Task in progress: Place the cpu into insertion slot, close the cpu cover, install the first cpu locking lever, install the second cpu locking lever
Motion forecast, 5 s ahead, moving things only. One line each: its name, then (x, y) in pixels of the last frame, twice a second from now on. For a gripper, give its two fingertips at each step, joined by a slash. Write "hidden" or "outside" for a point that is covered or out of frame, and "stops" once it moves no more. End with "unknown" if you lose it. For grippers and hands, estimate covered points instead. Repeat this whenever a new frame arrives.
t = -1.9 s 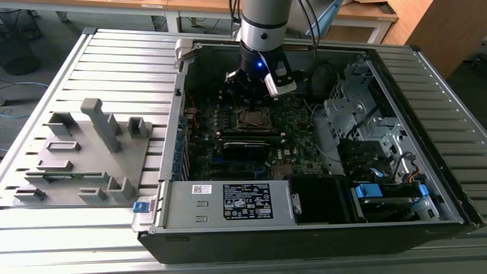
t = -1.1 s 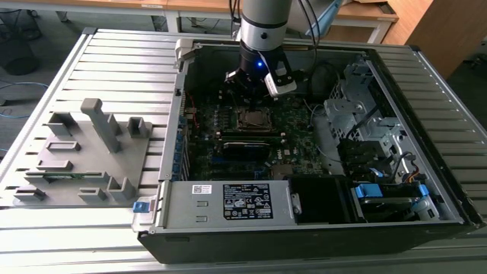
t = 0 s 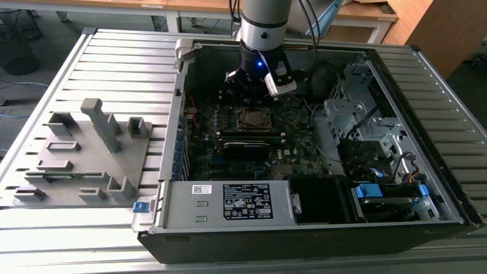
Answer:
gripper: (254, 109)/(254, 109) (253, 109)/(252, 109) (250, 110)/(249, 110) (248, 110)/(248, 110) (249, 109)/(248, 109) (249, 107)/(248, 107) (249, 105)/(249, 105) (249, 105)/(248, 105) (245, 105)/(245, 105) (241, 106)/(240, 106) (239, 106)/(239, 106)

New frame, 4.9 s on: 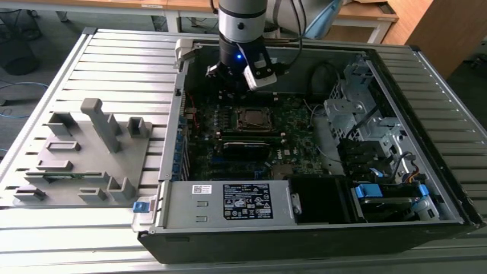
gripper: (239, 106)/(239, 106) (239, 104)/(239, 104) (239, 104)/(239, 104) (238, 104)/(238, 104) (236, 104)/(236, 104) (234, 104)/(234, 104) (233, 103)/(233, 103) (231, 101)/(231, 101) (230, 98)/(230, 98) stops

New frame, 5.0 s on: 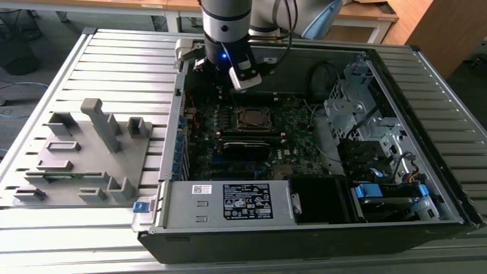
metal CPU locking lever: (234, 98) (234, 98) (234, 98) (234, 98) (235, 98) (235, 97) (239, 97) (249, 100) stops
gripper: (228, 97)/(228, 97) (227, 95)/(227, 95) (226, 95)/(226, 95) (226, 92)/(225, 92) (226, 92)/(226, 92) (230, 92)/(229, 92) (237, 92)/(236, 92) (242, 92)/(242, 92) (242, 92)/(242, 92) (243, 93)/(243, 93) (246, 94)/(245, 94)

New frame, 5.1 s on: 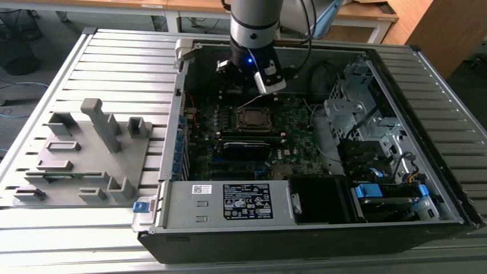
gripper: (246, 95)/(246, 95) (247, 96)/(247, 96) (250, 97)/(250, 97) (251, 97)/(251, 97) (253, 97)/(253, 97) (254, 97)/(254, 97) (254, 98)/(253, 98) (254, 98)/(253, 98) stops

